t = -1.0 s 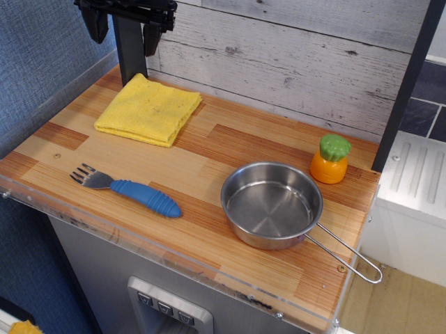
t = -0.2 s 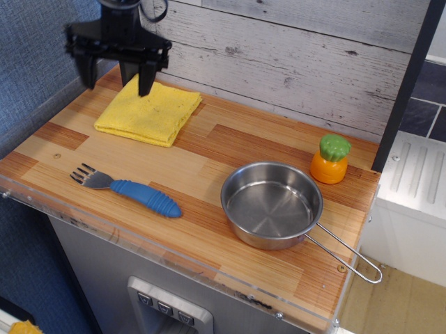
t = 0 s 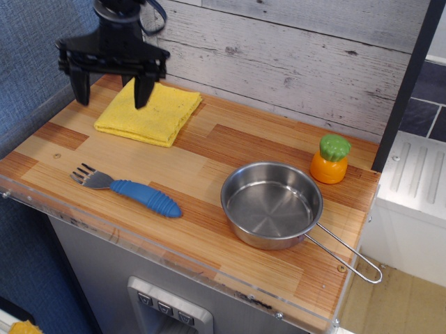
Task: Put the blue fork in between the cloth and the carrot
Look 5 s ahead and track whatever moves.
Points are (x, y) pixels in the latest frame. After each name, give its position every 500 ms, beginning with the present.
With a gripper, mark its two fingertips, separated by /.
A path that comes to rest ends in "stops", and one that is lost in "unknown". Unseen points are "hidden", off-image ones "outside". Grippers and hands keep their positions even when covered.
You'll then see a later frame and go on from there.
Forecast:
blue-handled fork: (128, 191) (128, 191) (128, 191) (128, 191) (128, 191) (128, 189) (128, 186) (139, 144) (194, 102) (228, 112) (229, 123)
black robot gripper: (84, 105)/(139, 108) (102, 156)/(153, 145) (116, 194)/(160, 170) (120, 203)/(163, 178) (126, 211)/(166, 187) (127, 208)/(159, 188) (128, 205)/(151, 189) (142, 164)/(163, 149) (199, 120)/(214, 106) (232, 127)/(246, 113) (233, 138)/(246, 125)

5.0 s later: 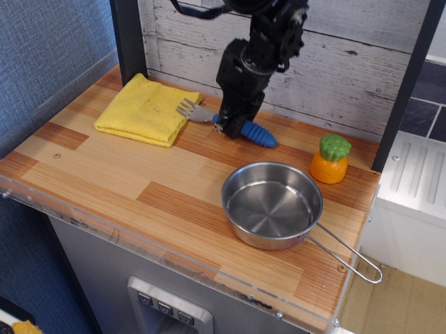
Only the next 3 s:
black robot gripper: (233, 138)/(246, 125) (233, 140)/(247, 125) (250, 149)/(272, 127) (248, 145)/(274, 122) (245, 119)/(275, 95) (222, 86)/(256, 56) (208, 65)/(245, 32)

